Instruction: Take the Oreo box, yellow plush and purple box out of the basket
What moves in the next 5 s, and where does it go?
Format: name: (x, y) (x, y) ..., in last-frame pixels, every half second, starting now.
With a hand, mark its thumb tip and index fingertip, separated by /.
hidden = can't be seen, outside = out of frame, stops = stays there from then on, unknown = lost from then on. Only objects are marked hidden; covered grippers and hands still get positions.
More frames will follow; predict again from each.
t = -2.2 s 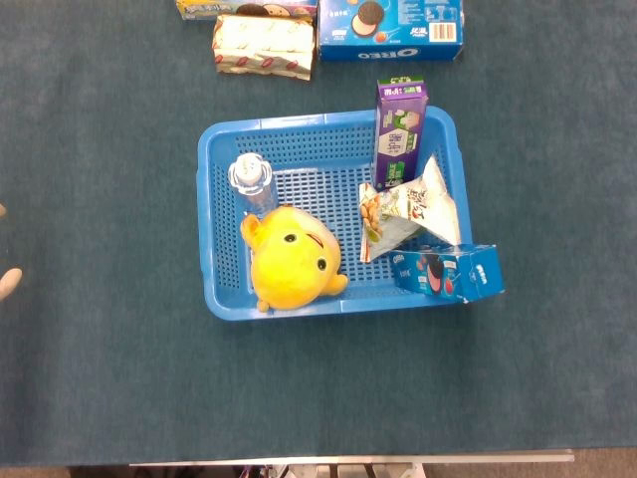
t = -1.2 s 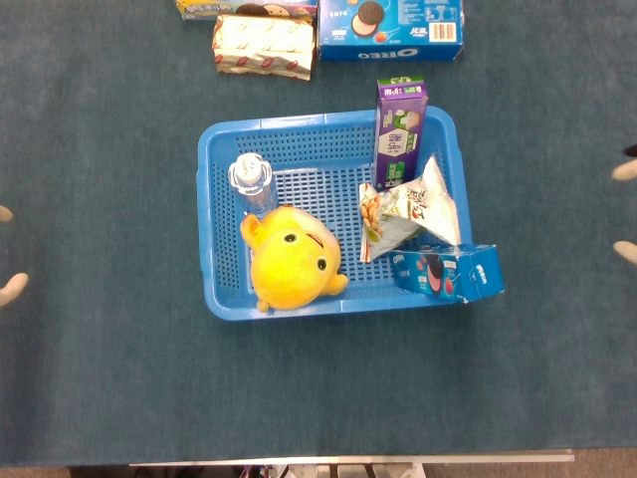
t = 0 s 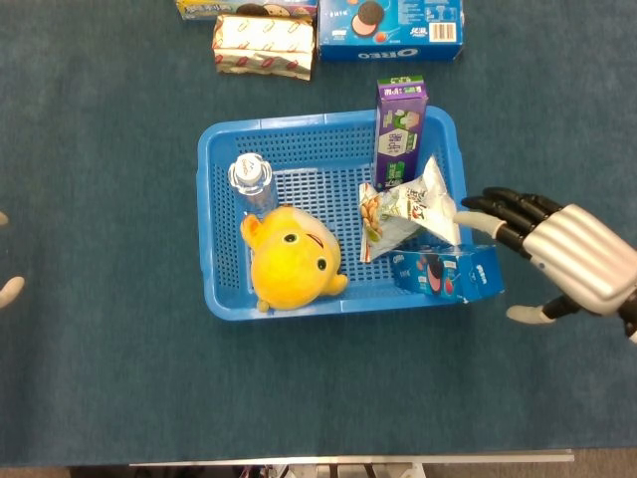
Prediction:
small blue Oreo box: (448, 273) (448, 273) (448, 273) (448, 273) (446, 256) (444, 235) (500, 207) (568, 238) (593, 282) (603, 299) (592, 312)
white snack bag: (409, 211) (409, 211) (409, 211) (408, 210) (398, 201) (385, 190) (411, 198) stops
left robot hand: (21, 280)/(6, 220) (18, 283)/(2, 223) (19, 285)/(3, 226) (18, 287)/(2, 228) (19, 287)/(3, 227) (21, 286)/(5, 226) (26, 285)/(11, 225) (31, 285)/(17, 225) (32, 286)/(18, 226) stops
right robot hand: (510, 313)/(456, 217) (493, 311)/(445, 216) (488, 303)/(452, 230) (474, 303)/(446, 240) (474, 288)/(453, 226) (479, 269)/(465, 208) (524, 249)/(510, 181) (574, 270)/(559, 210) (595, 311)/(588, 253) (610, 324)/(601, 269) (619, 333)/(603, 271)

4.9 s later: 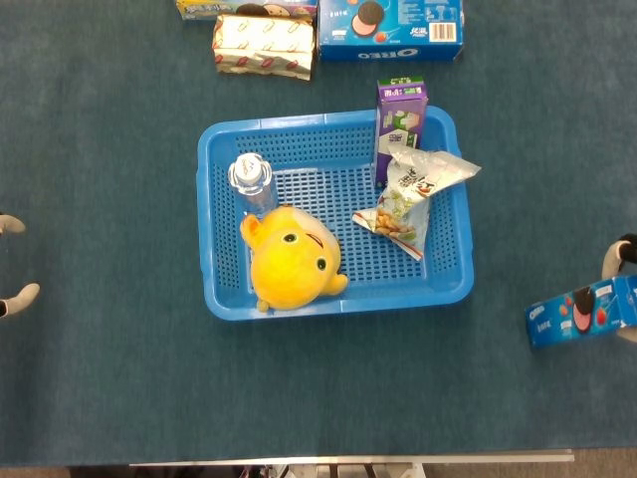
small blue Oreo box: (589, 311) (602, 316) (603, 319) (605, 331) (602, 325) stops
left robot hand: (36, 288)/(22, 228) (36, 289)/(23, 229) (36, 287)/(22, 228) (75, 287)/(67, 212) (135, 291)/(137, 191) (175, 331)/(189, 222) (233, 335)/(255, 220) (279, 325)/(315, 226) (287, 323)/(330, 236) (295, 319)/(328, 250) (300, 320)/(323, 263)
right robot hand: (619, 333)/(607, 277) (617, 337)/(588, 246) (595, 319)/(565, 208) (598, 271)/(581, 159) (606, 226)/(599, 117) (575, 194)/(561, 84) (583, 190)/(572, 79) (608, 191)/(605, 79) (619, 196)/(621, 84) (625, 200)/(629, 89) (628, 201)/(634, 90)

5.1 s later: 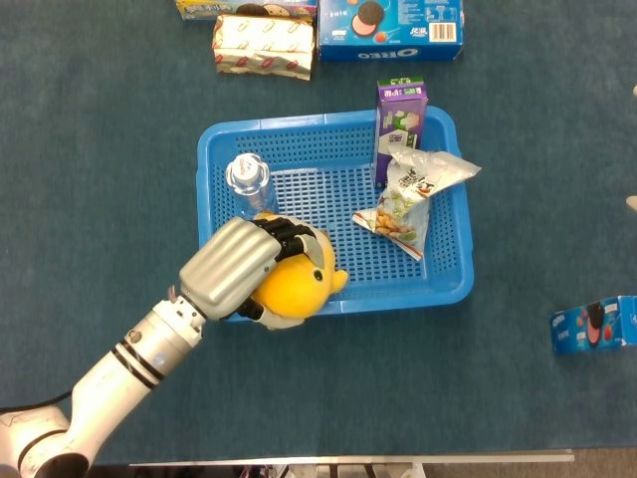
yellow plush toy: (291, 265) (267, 256) (183, 239) (103, 231) (59, 240) (73, 249) (78, 246) (115, 274) (125, 303) (124, 309) (123, 310)
left robot hand: (301, 321)/(321, 265) (276, 318)/(298, 259) (215, 297)/(229, 233) (154, 276)/(156, 214) (111, 271)/(107, 203) (110, 286)/(108, 190) (109, 276)/(105, 173) (108, 254)/(101, 148) (112, 235)/(106, 142) (106, 239)/(98, 151) (102, 246)/(93, 159)
right robot hand: (629, 201)/(635, 91) (635, 201)/(635, 92) (634, 202)/(635, 92) (632, 203)/(635, 93) (627, 203)/(634, 94) (621, 201)/(629, 92) (623, 202)/(631, 93) (622, 205)/(631, 96) (590, 191)/(593, 83) (523, 155)/(522, 51) (473, 131)/(471, 34)

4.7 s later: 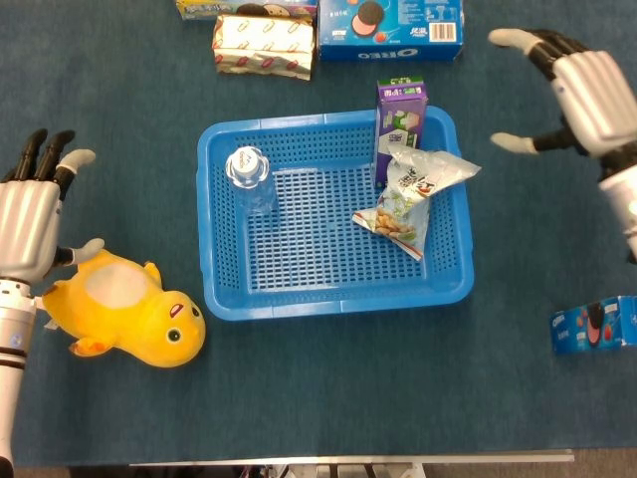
purple toothpaste box: (399, 132) (399, 132) (399, 132) (399, 132) (399, 132) (404, 134) (404, 117) (431, 103) (495, 124) (557, 176) (575, 216)
left robot hand: (102, 243)/(93, 156) (102, 248)/(93, 161) (102, 251)/(94, 165) (102, 255)/(95, 171) (96, 258)/(86, 174) (96, 260)/(86, 175) (98, 258)/(89, 174) (102, 259)/(94, 174) (107, 260)/(101, 177) (112, 263)/(107, 180) (113, 264)/(110, 181)
right robot hand: (494, 138)/(492, 37) (459, 125)/(458, 33) (438, 131)/(435, 44) (422, 125)/(420, 50) (387, 132)/(381, 69) (386, 131)/(392, 87) (388, 117)/(394, 70) (408, 115)/(417, 61) (467, 144)/(477, 90) (528, 197)/(539, 147) (550, 236)/(562, 191)

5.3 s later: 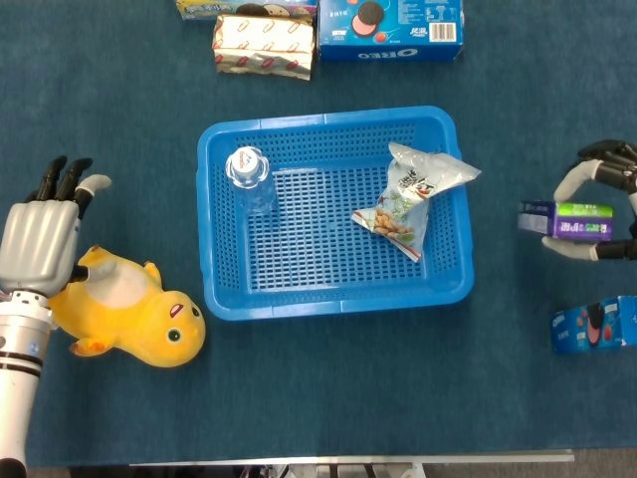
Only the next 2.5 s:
purple toothpaste box: (565, 220) (506, 229) (511, 232) stops
left robot hand: (112, 265)/(108, 182) (115, 266)/(111, 183) (110, 262)/(105, 179) (90, 245)/(79, 173) (66, 240)/(52, 174) (51, 239)/(36, 175)
right robot hand: (544, 241)/(557, 197) (548, 237)/(551, 167) (562, 238)/(566, 168) (607, 245)/(605, 179) outside outside

